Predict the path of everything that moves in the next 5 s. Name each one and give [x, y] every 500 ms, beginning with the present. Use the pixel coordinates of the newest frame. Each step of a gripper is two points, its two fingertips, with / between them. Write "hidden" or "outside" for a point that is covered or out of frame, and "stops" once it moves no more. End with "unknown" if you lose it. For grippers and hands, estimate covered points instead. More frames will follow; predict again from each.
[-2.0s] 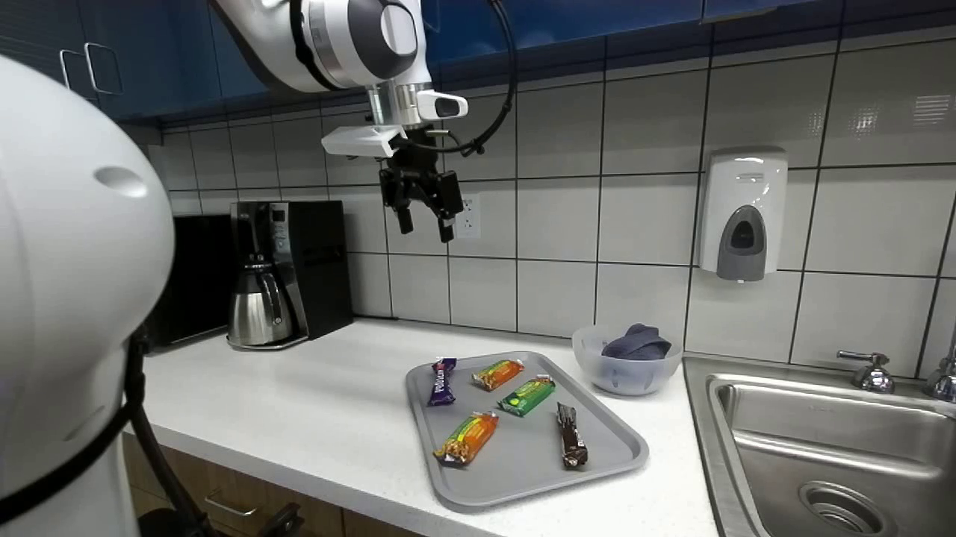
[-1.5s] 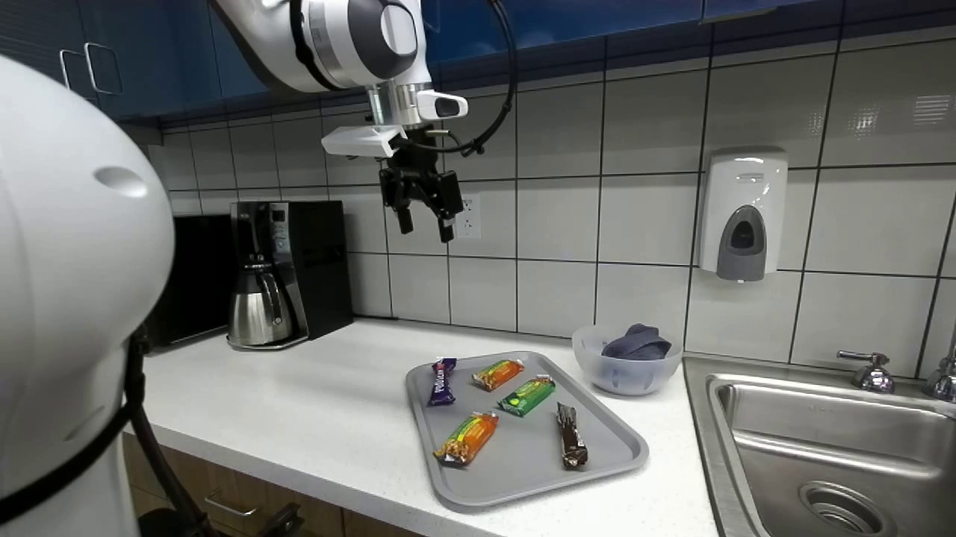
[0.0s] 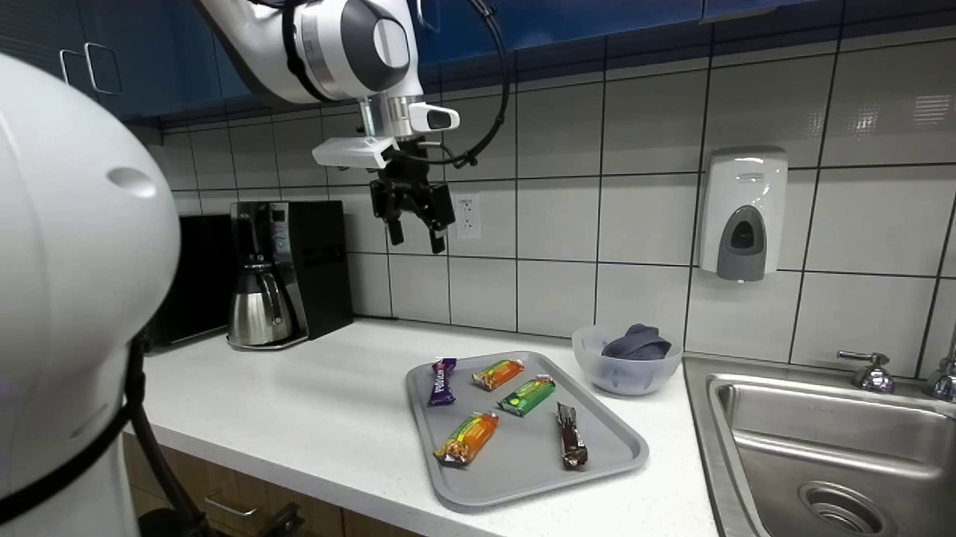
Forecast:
gripper: [440, 250]/[400, 244] [437, 263]/[395, 257] [438, 281]/[395, 275] [449, 304]/[405, 297] [461, 319]/[417, 313] [466, 328]/[422, 323] [463, 335]/[420, 331] [460, 345]/[416, 342] [461, 355]/[417, 353] [464, 363]/[420, 362] [461, 370]/[418, 369]

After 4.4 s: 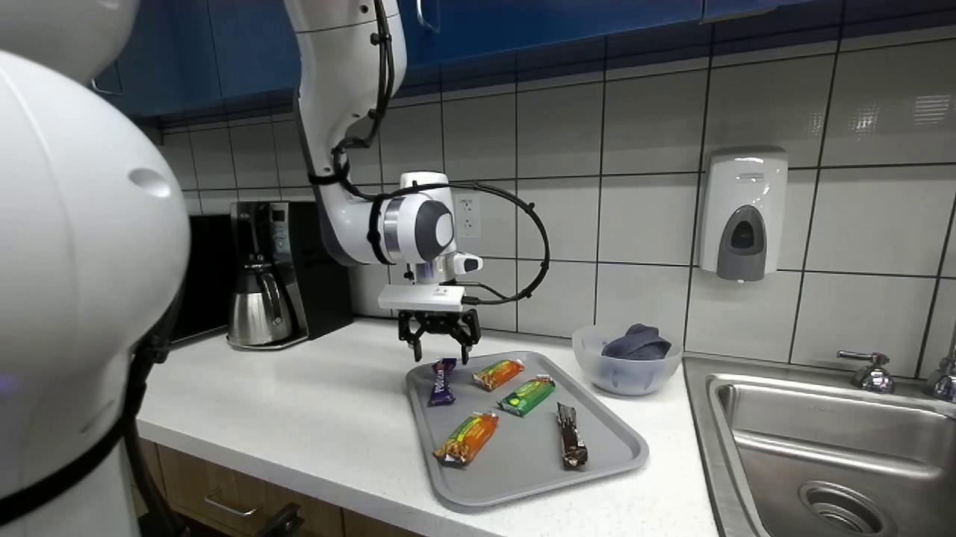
purple protein bar: [442, 382] [442, 382] [442, 382] [442, 382] [442, 381] [438, 376] [431, 361] [418, 349] [396, 341] [376, 339] [357, 340]
gripper: [464, 361]/[420, 360] [461, 368]/[418, 367] [463, 375]/[419, 374] [458, 379]/[427, 379] [448, 381]/[439, 381] [450, 378]/[441, 378] [445, 360]/[437, 360] [427, 348]/[419, 348] [406, 340]/[398, 340] [383, 337]/[375, 337] [362, 336]/[355, 336]

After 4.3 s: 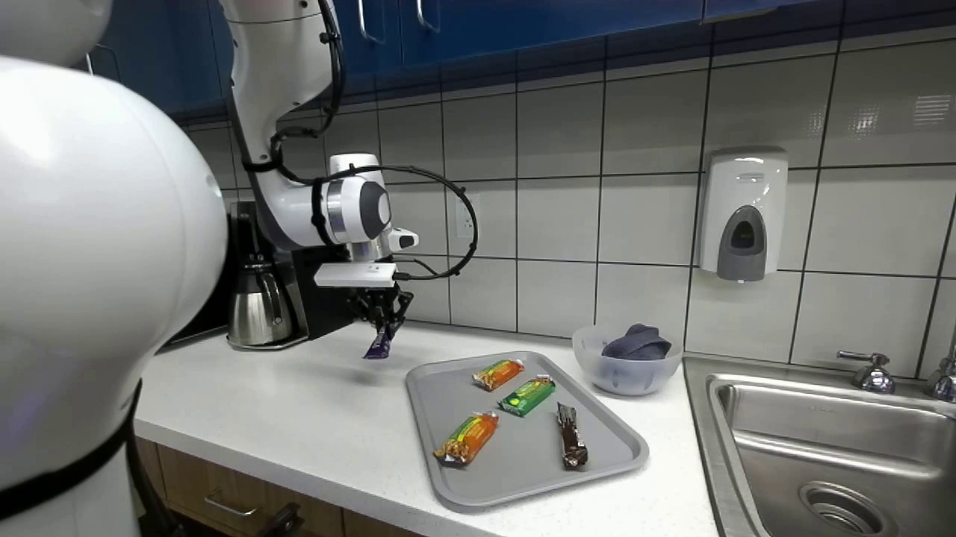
purple protein bar: [382, 339] [363, 340] [344, 341] [327, 342] [321, 355] [318, 366] [319, 372] stops
gripper: [391, 337]/[383, 337] [368, 336]/[361, 337] [351, 337]/[343, 337] [335, 341]/[327, 341] [329, 354]/[321, 354] [327, 363]/[319, 363] [327, 366]/[318, 366] [339, 361]/[307, 363] [351, 348]/[310, 349] [367, 335]/[327, 336] [395, 338]/[355, 338]

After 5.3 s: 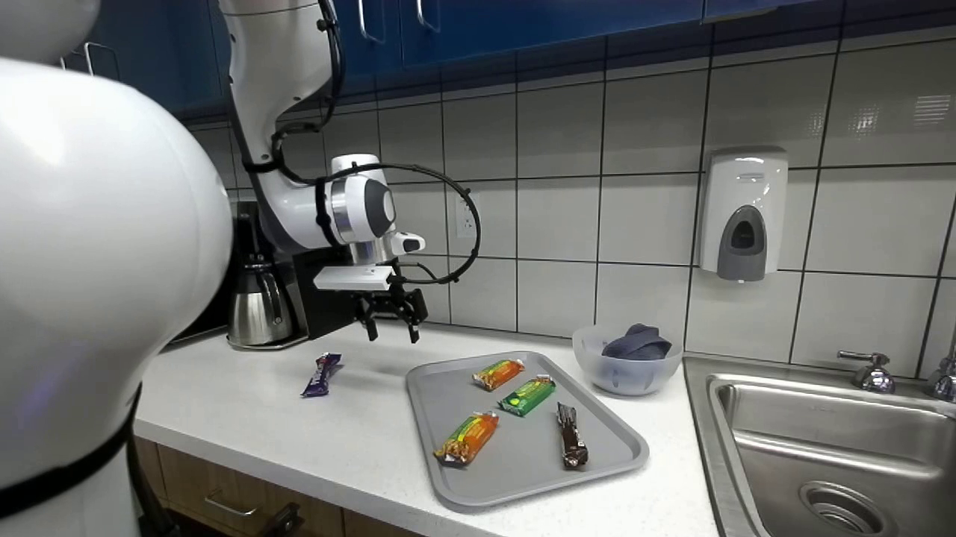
gripper: [414, 340]/[375, 339] [439, 343]/[400, 341] [464, 347]/[425, 344] [485, 351]/[445, 347] [492, 355]/[453, 349] [499, 355]/[462, 348] [505, 362]/[470, 354] [508, 370]/[474, 361] [512, 375]/[478, 366] [509, 379]/[488, 373] [509, 379]/[493, 375]

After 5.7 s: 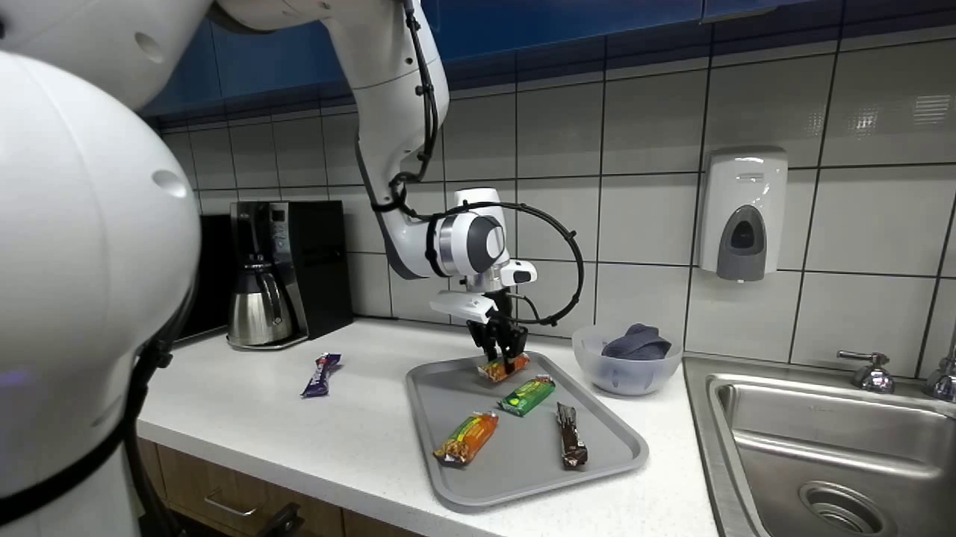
orange granola bar: [503, 365] [499, 349] [478, 334] [454, 324] [431, 325] [407, 327] [386, 332] [376, 344] [376, 357] [375, 363] [375, 366]
gripper: [510, 372]/[495, 367] [506, 354]/[491, 350] [486, 339]/[471, 335] [461, 327]/[445, 325] [437, 326]/[422, 324] [415, 325]/[400, 323] [393, 334]/[378, 332] [384, 347]/[369, 345] [383, 359]/[369, 357] [384, 363]/[369, 361] [392, 360]/[361, 356]

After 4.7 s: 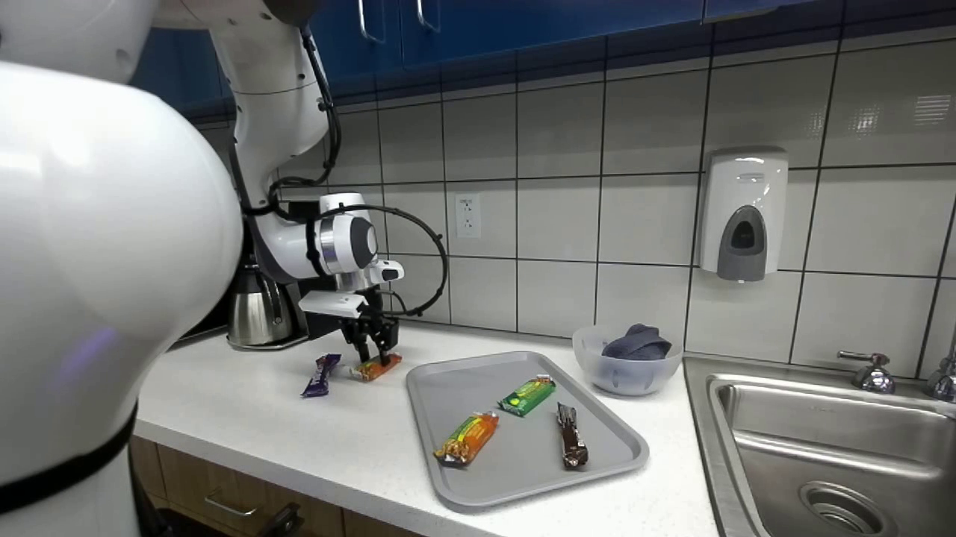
gripper: [386, 363]/[367, 361] [394, 358]/[361, 354] [410, 346]/[377, 342] [429, 338]/[397, 333] [445, 339]/[412, 333] [458, 345]/[424, 338] [472, 353]/[435, 347] [477, 362]/[436, 354] [480, 375]/[437, 367] [480, 388]/[436, 379] [482, 401]/[438, 392]

